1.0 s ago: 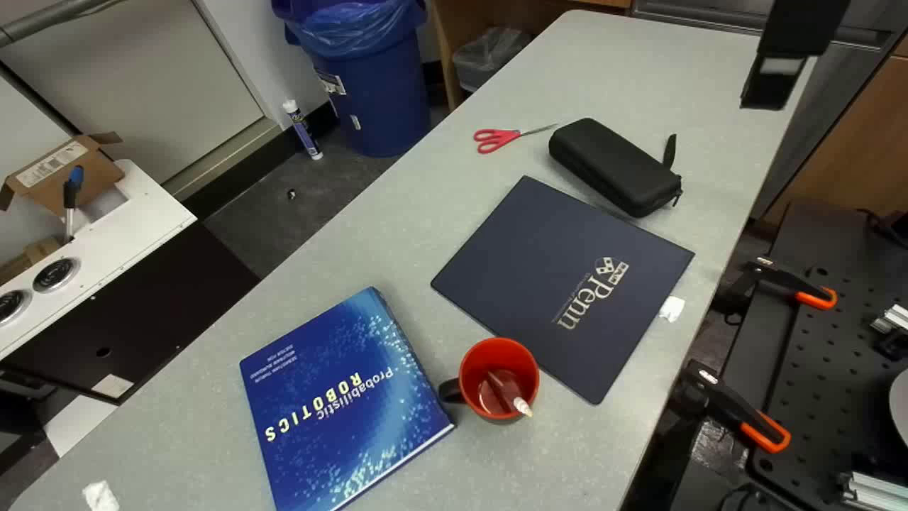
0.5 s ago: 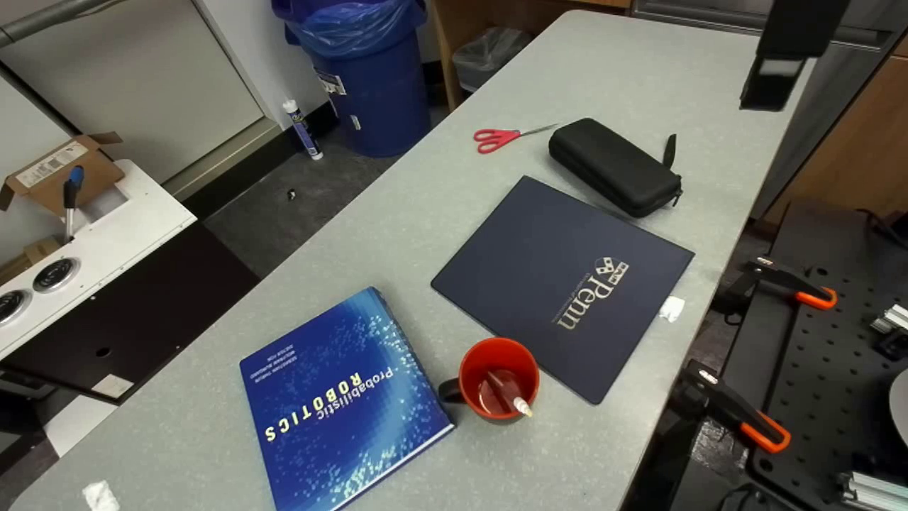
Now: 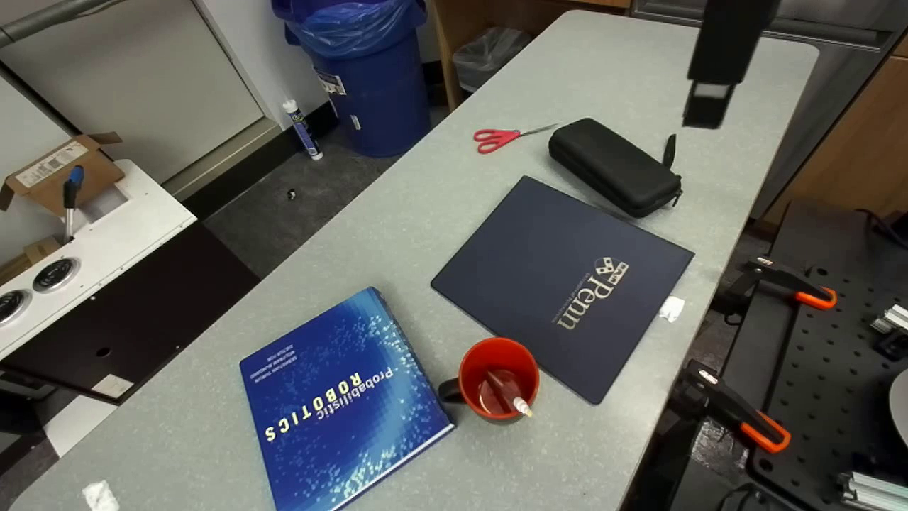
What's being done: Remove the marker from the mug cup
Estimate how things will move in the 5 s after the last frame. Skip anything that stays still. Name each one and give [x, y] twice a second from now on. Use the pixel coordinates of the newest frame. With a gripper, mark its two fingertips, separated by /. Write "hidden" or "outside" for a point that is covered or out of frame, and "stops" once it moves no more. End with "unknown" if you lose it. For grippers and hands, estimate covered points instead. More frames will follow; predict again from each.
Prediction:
gray marker: [511, 395] [511, 395] [511, 395] [511, 395] [511, 395] [511, 395] [511, 395] [510, 396] [507, 400] [504, 404] [493, 409]
gripper: [729, 52]/[704, 116] [582, 174]/[557, 236] [558, 198]/[534, 264] [557, 219]/[534, 284] [524, 291]/[490, 350] [500, 333]/[461, 392] [513, 341]/[475, 400] [531, 361]/[493, 421] [525, 387]/[486, 449] [521, 401]/[492, 448] [515, 415]/[502, 434]

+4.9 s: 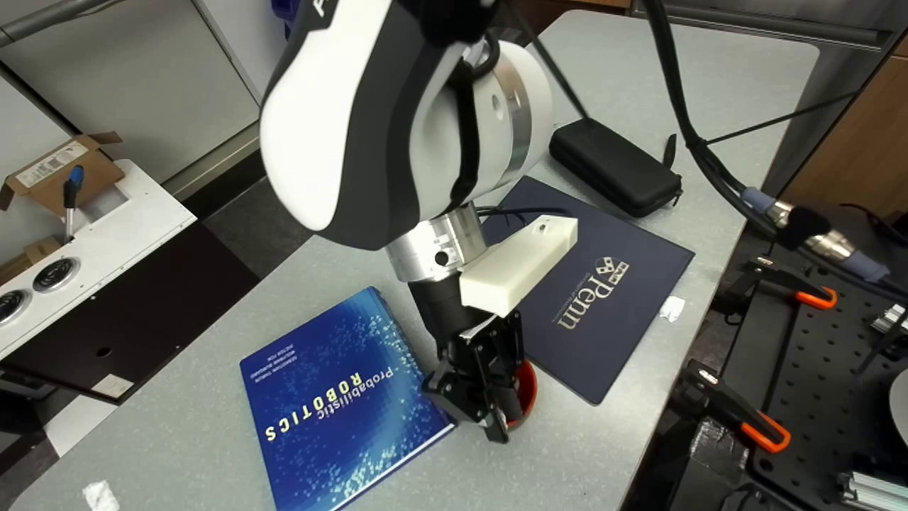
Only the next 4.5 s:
gray marker: [494, 409] [492, 410] [487, 433] [463, 375] [448, 269] [424, 212] hidden hidden hidden hidden
mug with red interior: [494, 389] [482, 392] [477, 416] [471, 396] stops
blue robotics textbook: [339, 402] [336, 406] [336, 406] [336, 406] [336, 406] [336, 406] [336, 406] [335, 408] [328, 420] [326, 427]
gripper: [515, 414]/[501, 435] [522, 421]/[514, 433] [544, 432]/[540, 443] [521, 390]/[516, 400] [493, 274]/[487, 280] [461, 217]/[455, 222] [420, 245]/[414, 250] [399, 266]/[390, 274] [397, 268]/[365, 296] [396, 263]/[355, 297]

